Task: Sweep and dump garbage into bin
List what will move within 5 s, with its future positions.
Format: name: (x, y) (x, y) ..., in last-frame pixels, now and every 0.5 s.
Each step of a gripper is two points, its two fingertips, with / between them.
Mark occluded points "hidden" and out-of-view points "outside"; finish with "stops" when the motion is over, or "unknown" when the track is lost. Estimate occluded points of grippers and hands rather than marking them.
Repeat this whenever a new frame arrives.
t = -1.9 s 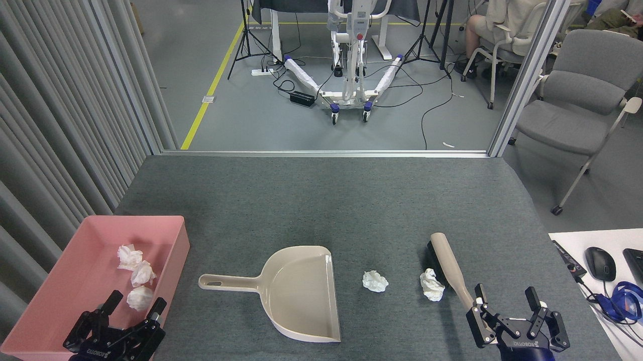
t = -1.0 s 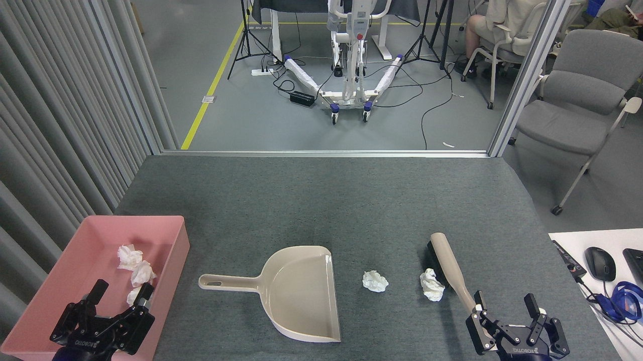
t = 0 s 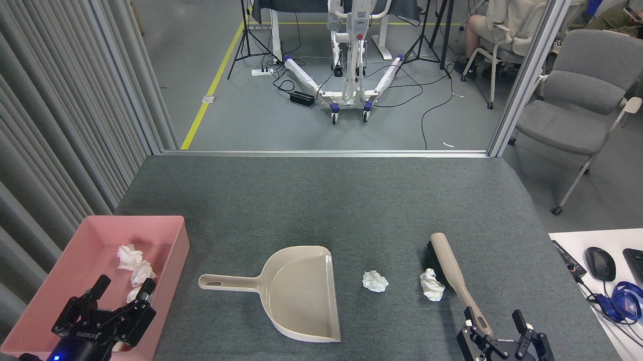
beige hand brush: (454, 278) (454, 278) (454, 278) (454, 278) (454, 278) (454, 278) (454, 278) (456, 278) (450, 279) (410, 296) (315, 272)
crumpled white paper ball: (375, 282) (375, 282) (375, 282) (375, 282) (375, 282) (375, 282) (375, 282) (375, 282) (375, 282) (372, 282) (284, 289)
crumpled white paper ball: (432, 285) (432, 285) (432, 285) (432, 285) (432, 285) (432, 285) (432, 285) (432, 285) (430, 287) (404, 295) (297, 302)
robot's left gripper: (112, 279)/(153, 281) (112, 278)/(152, 280) (126, 278)/(164, 280) (174, 286)/(194, 282) (203, 300)/(217, 285) (218, 302)/(232, 285) (216, 301)/(228, 281) (219, 295)/(227, 275) (222, 291)/(229, 273) (220, 285)/(225, 271) (222, 276)/(224, 272)
robot's right gripper: (512, 309)/(468, 307) (504, 314)/(461, 312) (495, 315)/(454, 312) (493, 312)/(453, 310) (494, 313)/(456, 310) (491, 311)/(461, 308) (482, 307)/(469, 306) (475, 306)/(474, 306) (469, 306)/(469, 306) (424, 324)/(424, 324) (328, 303)/(328, 303)

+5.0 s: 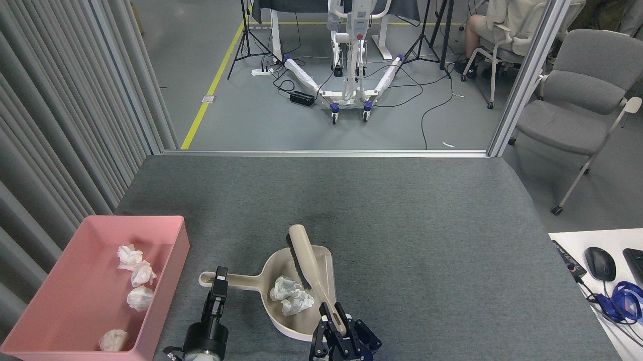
beige dustpan: (291, 291) (289, 290) (283, 276) (255, 264) (198, 258) (130, 252) (66, 265) (31, 264) (88, 223) (234, 274) (281, 294)
beige hand brush: (312, 273) (393, 258) (445, 257) (456, 267) (452, 276) (448, 279) (443, 285) (396, 300) (387, 302) stops
crumpled white paper ball: (284, 289) (284, 287) (277, 275) (247, 263) (190, 258) (122, 251) (60, 262) (96, 293) (114, 301) stops
crumpled white paper ball: (297, 302) (297, 302) (292, 289) (261, 277) (204, 272) (137, 267) (75, 279) (84, 318) (87, 327) stops
robot's left gripper: (222, 277)/(224, 272) (222, 275)/(223, 273) (210, 268)/(210, 266) (178, 266)/(178, 265) (105, 259)/(104, 258) (24, 252)/(24, 251) outside outside outside (161, 255)/(161, 255) (210, 269)/(210, 269)
robot's right gripper: (329, 303)/(329, 303) (399, 285)/(399, 285) (474, 282)/(474, 282) (473, 300)/(472, 300) (490, 307)/(456, 303) (498, 298)/(459, 294) (520, 280)/(478, 276) (550, 272)/(505, 267) (564, 280)/(518, 274) (559, 279)/(513, 273) (540, 284)/(495, 282)

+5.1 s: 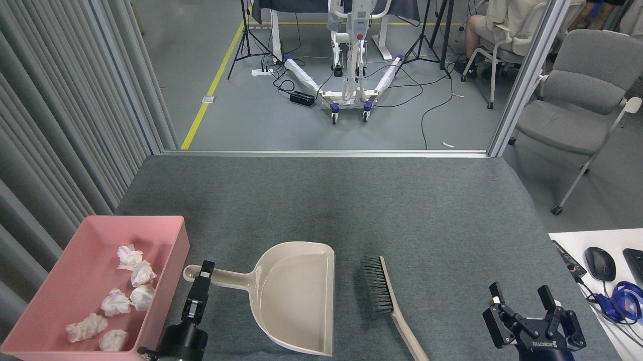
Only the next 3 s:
robot's left gripper: (210, 269)/(210, 269) (218, 273)/(218, 273) (208, 288)/(215, 268) (204, 305)/(210, 284) (207, 321)/(220, 306) (169, 284)/(210, 293) (167, 289)/(210, 301)
robot's right gripper: (539, 284)/(495, 282) (538, 285)/(494, 283) (536, 284)/(492, 282) (535, 284)/(492, 282) (521, 286)/(479, 284) stops

